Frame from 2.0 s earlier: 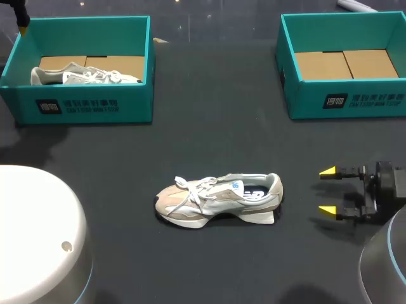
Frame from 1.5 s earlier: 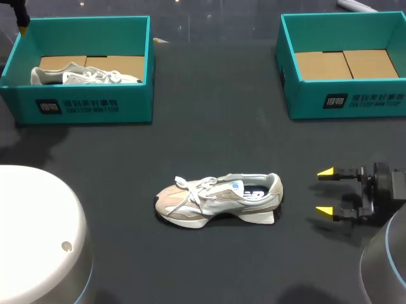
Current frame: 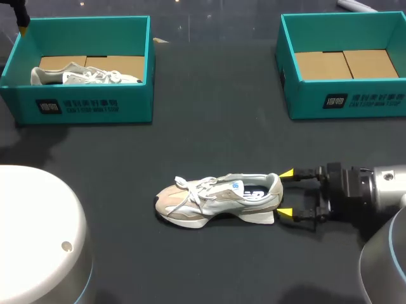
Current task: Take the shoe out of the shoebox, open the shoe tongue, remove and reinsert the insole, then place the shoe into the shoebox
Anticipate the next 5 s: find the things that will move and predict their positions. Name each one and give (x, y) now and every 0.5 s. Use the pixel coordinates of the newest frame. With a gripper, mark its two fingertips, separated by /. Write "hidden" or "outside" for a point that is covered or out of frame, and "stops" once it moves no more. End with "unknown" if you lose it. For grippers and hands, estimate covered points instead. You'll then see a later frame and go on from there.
robot's left gripper: (19, 34)/outside (19, 34)/outside (19, 34)/outside (19, 34)/outside (19, 34)/outside (19, 34)/outside (19, 34)/outside (19, 34)/outside (19, 34)/outside (48, 45)/(8, 50) (73, 51)/(42, 69)
robot's right gripper: (277, 212)/(279, 182) (273, 212)/(273, 182) (270, 214)/(269, 184) (264, 214)/(264, 184) (261, 216)/(259, 186) (257, 216)/(256, 186) (255, 214)/(253, 187) stops

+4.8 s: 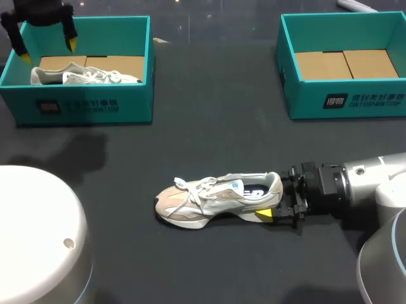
robot's left gripper: (69, 51)/(32, 64) (71, 51)/(40, 70) (83, 62)/(60, 87) (105, 85)/(102, 113) (116, 82)/(121, 106) (134, 114)/(159, 136) (142, 118)/(174, 139) (168, 157)/(210, 169) (184, 163)/(225, 171) (196, 169)/(235, 175) (199, 168)/(237, 173)

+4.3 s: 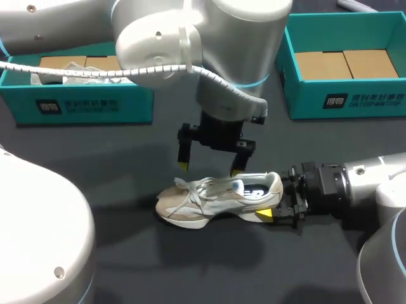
robot's left gripper: (190, 168)/(230, 173) (199, 169)/(238, 174) (207, 172)/(244, 178) (216, 178)/(251, 184) (213, 182)/(246, 189) (211, 183)/(240, 192) (215, 185)/(234, 192) (216, 185)/(229, 189) (221, 186)/(222, 186) (207, 184)/(208, 185) (179, 190)/(181, 189)

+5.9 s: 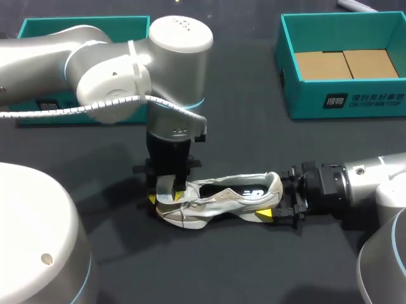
robot's left gripper: (155, 201)/(172, 198) (147, 203)/(172, 202) (158, 189)/(185, 189) (176, 169)/(204, 171) (203, 155)/(225, 160) (231, 152)/(231, 152) (233, 153)/(233, 153) (247, 167)/(247, 167) (251, 179)/(251, 179) (247, 182)/(247, 182) (251, 181)/(251, 181)

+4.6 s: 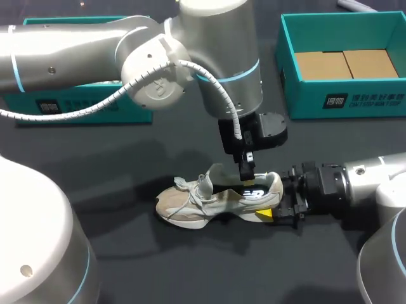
robot's left gripper: (250, 184)/(250, 184) (252, 182)/(252, 183) (255, 189)/(255, 189) (253, 191)/(253, 191) (247, 194)/(247, 194) (237, 200)/(237, 200) (229, 209)/(229, 209) (225, 203)/(228, 214) (225, 201)/(227, 210) (227, 203)/(227, 204) (224, 204)/(224, 205)

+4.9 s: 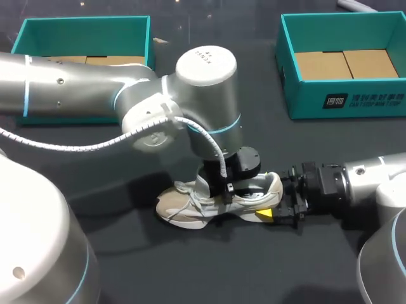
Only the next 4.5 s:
black insole with white logo: (227, 201) (223, 199) (219, 195) (221, 196) (223, 196) (224, 197) stops
robot's left gripper: (225, 205)/(226, 206) (220, 199)/(221, 200) (215, 196)/(216, 196) (216, 194)/(216, 195) (225, 189)/(228, 198) (228, 186)/(231, 198) (234, 192)/(236, 202) (236, 197)/(238, 207) (235, 198)/(236, 202) (235, 197)/(236, 197)

